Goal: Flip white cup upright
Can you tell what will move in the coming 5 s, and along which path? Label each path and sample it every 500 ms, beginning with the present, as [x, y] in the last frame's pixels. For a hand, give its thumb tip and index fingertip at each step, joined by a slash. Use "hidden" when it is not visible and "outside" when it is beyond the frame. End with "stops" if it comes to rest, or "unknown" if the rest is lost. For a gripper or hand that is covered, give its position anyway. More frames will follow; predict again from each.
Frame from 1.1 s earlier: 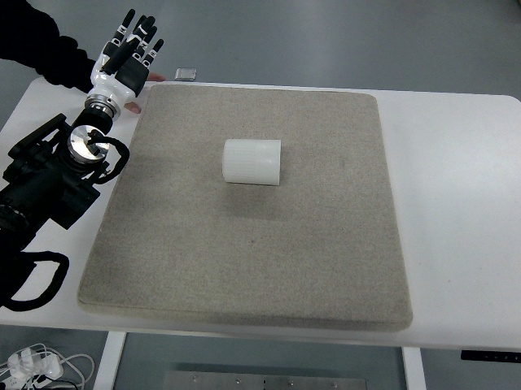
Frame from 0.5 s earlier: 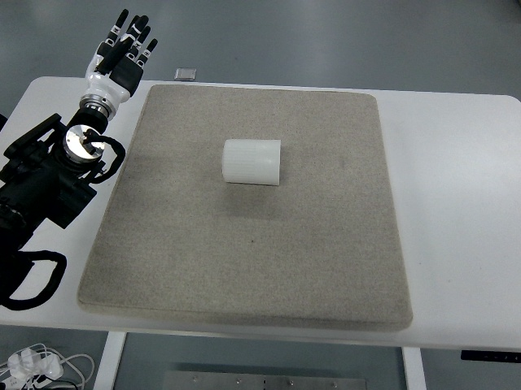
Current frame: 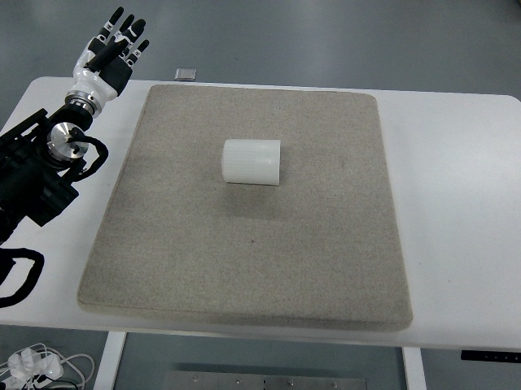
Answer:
white cup: [252, 162] [252, 162] [252, 162] [252, 162] [252, 162] [252, 162] [251, 162] [249, 161] [258, 143] [262, 110] [251, 107]
black and white robot hand: [142, 21]/[121, 8] [201, 29]/[177, 1] [241, 75]/[245, 22] [237, 132]/[269, 78] [239, 163]/[280, 114] [247, 175]/[288, 130] [248, 180]/[288, 138] [252, 183]/[287, 148] [262, 165]/[295, 126] [267, 126]/[285, 77] [255, 119]/[260, 65]

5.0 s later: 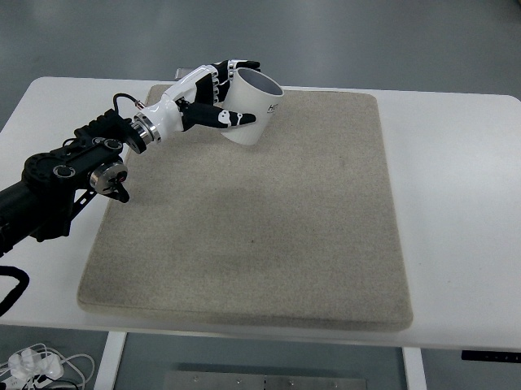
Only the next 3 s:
white cup: [252, 106] [244, 134] [246, 135] [248, 139] [254, 143] [260, 148] [261, 149]
black and white robot hand: [255, 119]/[260, 64] [248, 145]/[249, 94] [252, 145]/[249, 96] [253, 149]/[248, 99] [226, 106]/[212, 59] [194, 54]/[169, 9] [149, 15]/[119, 0]

